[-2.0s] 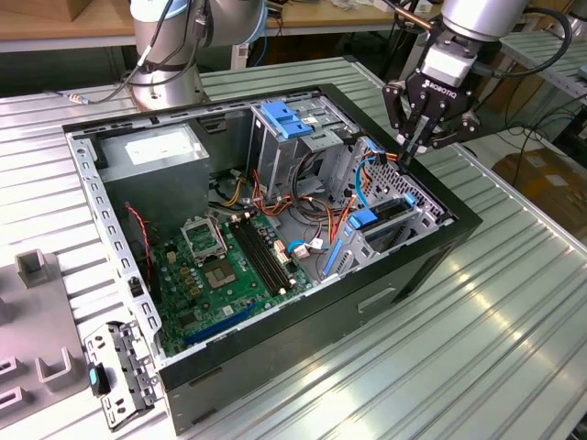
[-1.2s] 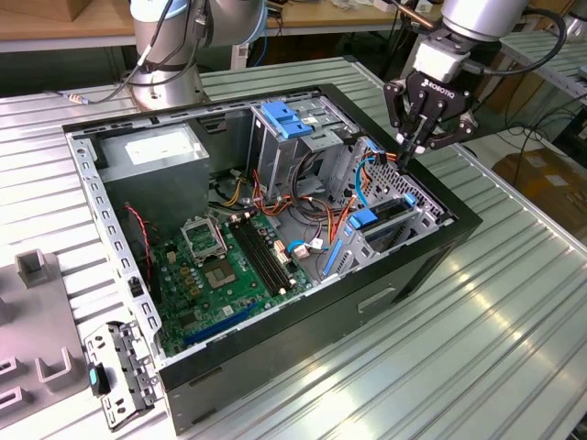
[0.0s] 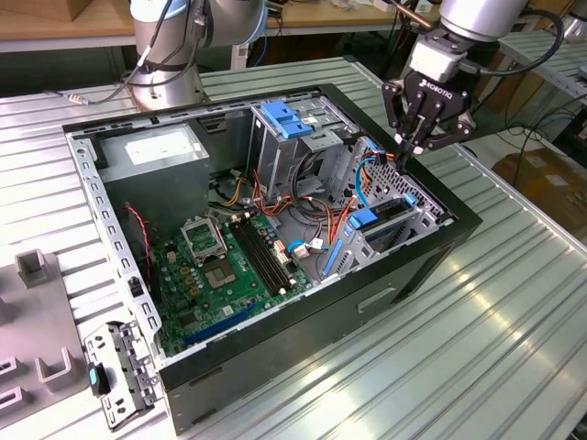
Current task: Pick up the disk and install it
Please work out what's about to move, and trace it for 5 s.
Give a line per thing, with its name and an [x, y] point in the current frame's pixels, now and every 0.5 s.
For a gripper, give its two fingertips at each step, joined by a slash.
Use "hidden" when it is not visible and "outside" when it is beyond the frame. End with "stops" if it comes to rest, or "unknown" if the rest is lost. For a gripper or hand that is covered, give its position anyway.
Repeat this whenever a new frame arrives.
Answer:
multicoloured power cable: [378, 163] [377, 164] [377, 164] [376, 165] [376, 168] [376, 173] [376, 179] stops
gripper: [400, 158]/[404, 160] [399, 158]/[403, 161] [398, 160]/[402, 163] [397, 161]/[401, 163] [397, 162]/[400, 165] [396, 178]/[399, 181] [397, 186]/[400, 189] [395, 188]/[399, 191] [395, 190]/[398, 193] stops

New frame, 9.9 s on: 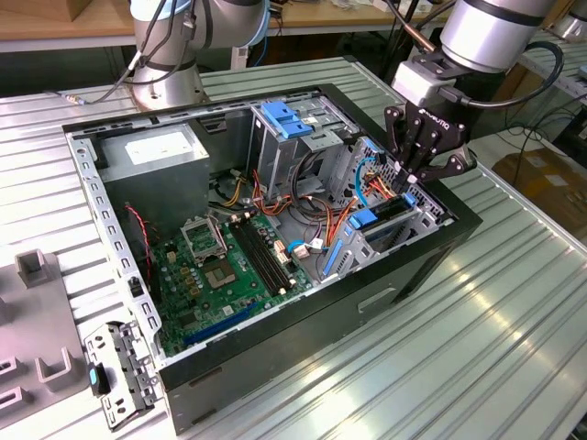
gripper: [400, 187]/[401, 187] [400, 187]/[401, 187] [396, 189]/[396, 189] [399, 181]/[399, 181] [404, 163]/[405, 163] [392, 151]/[392, 151] [388, 149]/[388, 149] [381, 149]/[382, 149] [381, 153]/[389, 157] [379, 159]/[387, 163] [382, 166]/[386, 167]

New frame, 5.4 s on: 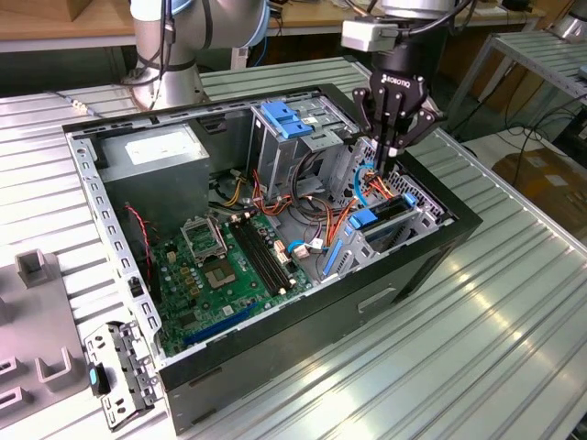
gripper: [383, 167]/[386, 169] [381, 168]/[384, 170] [382, 173]/[386, 175] [381, 176]/[384, 178] [386, 184]/[390, 186] [388, 189]/[392, 191] [387, 188]/[391, 190] stops

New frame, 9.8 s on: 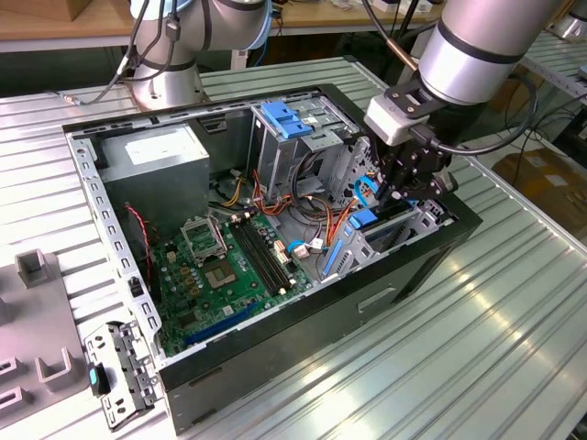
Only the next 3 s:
gripper: [384, 196]/[387, 199] [385, 196]/[388, 199] [390, 190]/[391, 191] stops

